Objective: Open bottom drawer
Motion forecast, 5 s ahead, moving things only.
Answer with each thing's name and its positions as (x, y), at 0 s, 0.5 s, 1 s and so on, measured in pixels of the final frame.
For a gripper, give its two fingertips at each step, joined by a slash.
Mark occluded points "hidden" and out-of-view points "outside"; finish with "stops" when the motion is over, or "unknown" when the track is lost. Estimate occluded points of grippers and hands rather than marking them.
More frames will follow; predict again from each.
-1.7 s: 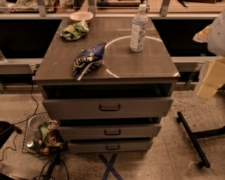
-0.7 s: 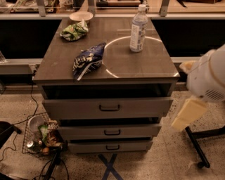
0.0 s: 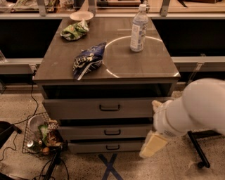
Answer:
robot gripper: (153, 102)/(142, 156) (145, 119)/(133, 165) (141, 127)/(129, 170) (141, 133)/(131, 175) (144, 146)/(140, 179) (144, 147)/(140, 179) (143, 147)/(141, 179) (140, 147)/(140, 179) (134, 146)/(136, 179) (127, 149)/(129, 179) (122, 153)/(126, 179)

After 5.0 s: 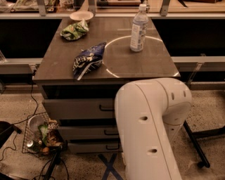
robot gripper: (122, 153)/(126, 179) (120, 153)/(121, 179) (117, 152)/(117, 179) (116, 151)/(116, 179) (112, 149)/(113, 179) (110, 147)/(111, 177) (109, 147)/(110, 175) (109, 146)/(110, 173) (109, 146)/(110, 170) (109, 145)/(110, 168) (108, 144)/(109, 166)

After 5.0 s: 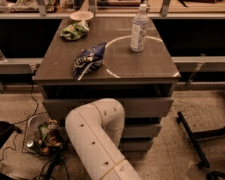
robot gripper: (108, 144)/(109, 166) (108, 144)/(109, 165) (109, 144)/(110, 164) (111, 144)/(111, 163) (115, 143)/(114, 162) (118, 143)/(116, 162) (119, 143)/(117, 161) (119, 143)/(118, 160) (118, 143)/(117, 158) (116, 145)/(115, 155) (115, 148)/(114, 151)

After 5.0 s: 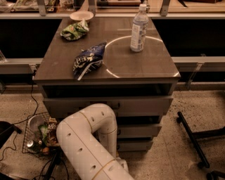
grey drawer with black handle: (110, 147) (110, 147) (111, 149) (111, 153) (111, 154) (111, 154) (111, 152) stops
robot gripper: (115, 148)/(114, 151) (114, 149)/(114, 151) (114, 152)/(114, 154) (114, 157)/(114, 159) (114, 159)/(114, 161) (113, 158)/(113, 160) (113, 155)/(113, 157) (113, 153)/(113, 155) (113, 152)/(113, 155) (114, 151)/(114, 155) (121, 148)/(118, 159)

